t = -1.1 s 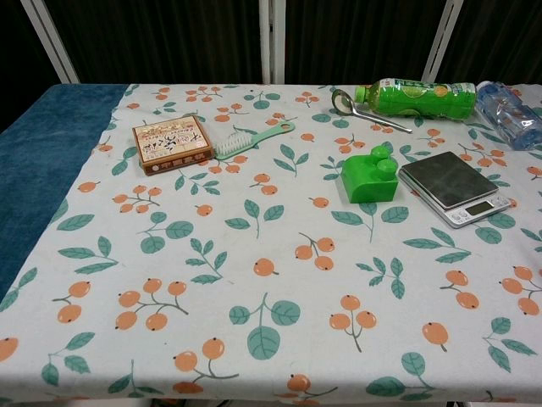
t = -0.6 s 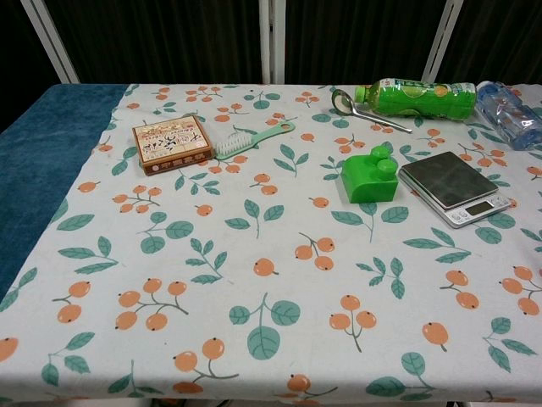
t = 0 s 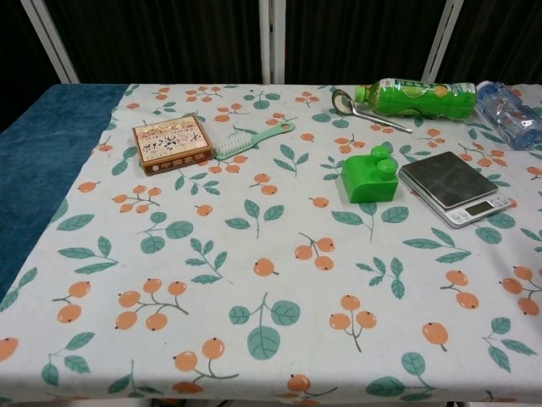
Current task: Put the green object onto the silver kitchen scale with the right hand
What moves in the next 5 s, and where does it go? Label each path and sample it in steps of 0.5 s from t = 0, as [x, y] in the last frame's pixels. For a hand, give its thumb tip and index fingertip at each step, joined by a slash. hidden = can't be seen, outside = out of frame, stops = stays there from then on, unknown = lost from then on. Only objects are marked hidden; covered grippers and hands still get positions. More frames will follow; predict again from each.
right robot hand: outside [540, 250]/[511, 171] [538, 252]/[481, 186] [518, 260]/[466, 202] [506, 261]/[459, 212] [497, 251]/[455, 217] [494, 244]/[454, 216] [485, 225]/[441, 175] [429, 205]/[382, 121] [361, 206]/[327, 128] [361, 199]/[332, 126]

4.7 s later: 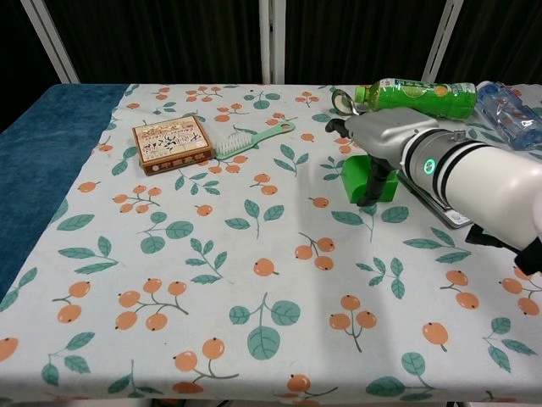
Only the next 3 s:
green toy block: [369, 176] [366, 171] [398, 147] [448, 141] [462, 159] [451, 163] [451, 163]
right robot hand: [359, 203]/[328, 130] [363, 196]/[335, 124] [398, 173]/[371, 100] [448, 167]/[421, 95] [462, 183]/[435, 114] [458, 180]/[427, 116] [500, 140]/[468, 54]

